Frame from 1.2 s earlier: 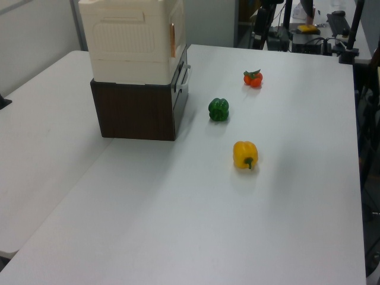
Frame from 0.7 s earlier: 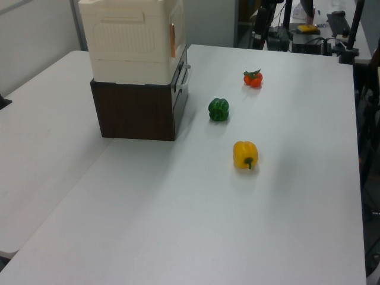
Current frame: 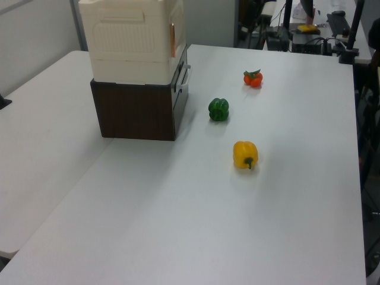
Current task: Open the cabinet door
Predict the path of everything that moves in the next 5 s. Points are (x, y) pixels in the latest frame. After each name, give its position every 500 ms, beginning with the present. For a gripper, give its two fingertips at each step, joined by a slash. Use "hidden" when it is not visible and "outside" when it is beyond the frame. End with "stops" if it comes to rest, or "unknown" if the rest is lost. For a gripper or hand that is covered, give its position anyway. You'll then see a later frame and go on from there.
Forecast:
cream cabinet door with copper handle: (176, 28) (176, 28) (176, 28) (176, 28) (176, 28) (178, 28) (187, 27) (204, 25) (215, 20) (219, 16) (220, 15)
black robot gripper: (242, 39)/(240, 30) (204, 34)/(207, 27) (183, 38)/(188, 32) (175, 38)/(179, 32) (172, 37)/(175, 32) (176, 37)/(179, 33) (196, 35)/(198, 31) (229, 30)/(229, 26) (258, 23)/(255, 18) (290, 15)/(284, 9) (276, 23)/(273, 16)

